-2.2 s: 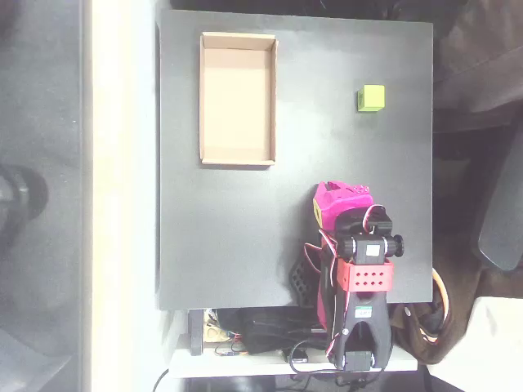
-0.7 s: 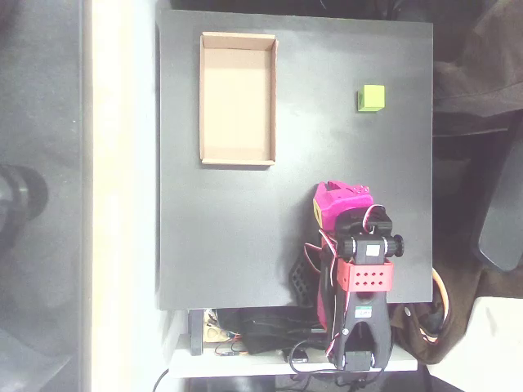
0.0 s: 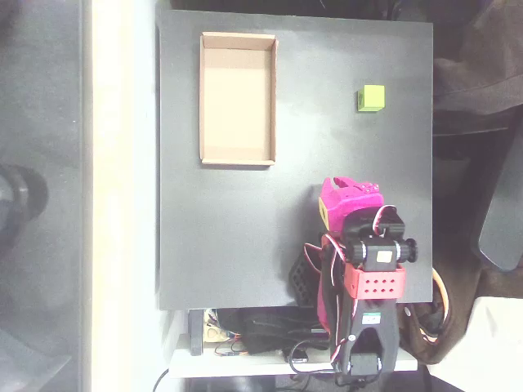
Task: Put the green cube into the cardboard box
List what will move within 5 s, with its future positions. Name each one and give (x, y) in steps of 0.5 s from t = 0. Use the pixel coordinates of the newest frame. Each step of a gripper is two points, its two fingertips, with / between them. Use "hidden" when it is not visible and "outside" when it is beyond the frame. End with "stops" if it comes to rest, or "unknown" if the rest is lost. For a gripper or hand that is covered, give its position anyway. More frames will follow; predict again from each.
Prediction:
gripper: (331, 180)/(331, 180) (350, 139)/(350, 139) (375, 100)/(375, 100) (395, 90)/(408, 91) (391, 85)/(429, 89) (376, 83)/(410, 86) (361, 99)/(392, 101) (360, 95)/(390, 97) (358, 100)/(387, 103) (354, 103)/(382, 105) (356, 103)/(371, 104)

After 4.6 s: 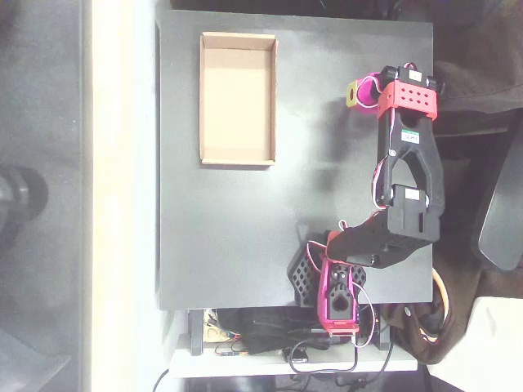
green cube: hidden hidden hidden (411, 51) (411, 35) (316, 40) (267, 54) (246, 83) hidden hidden hidden
gripper: (354, 103)/(382, 105) (356, 103)/(371, 104) (364, 90)/(379, 92) (397, 49)/(416, 51) (388, 31)/(411, 30) (293, 43)/(315, 34) (247, 64)/(264, 53) (236, 93)/(250, 83) (236, 115)/(248, 105) (237, 118)/(248, 109) (232, 121)/(252, 104)

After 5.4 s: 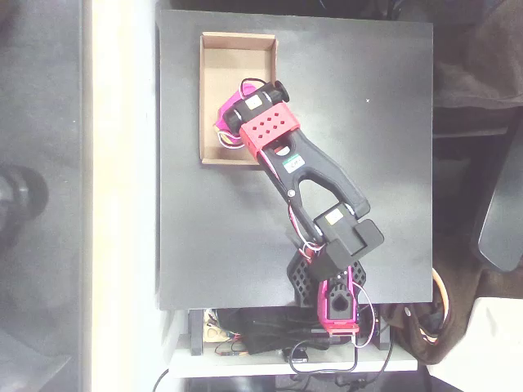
gripper: (231, 122)/(252, 104) (228, 94)/(252, 74) (291, 44)/(326, 30) (365, 41)/(386, 37) (356, 99)/(356, 99) (333, 140)/(334, 140) (324, 157)/(325, 157) (320, 181)/(321, 181) (320, 186)/(321, 186) stops

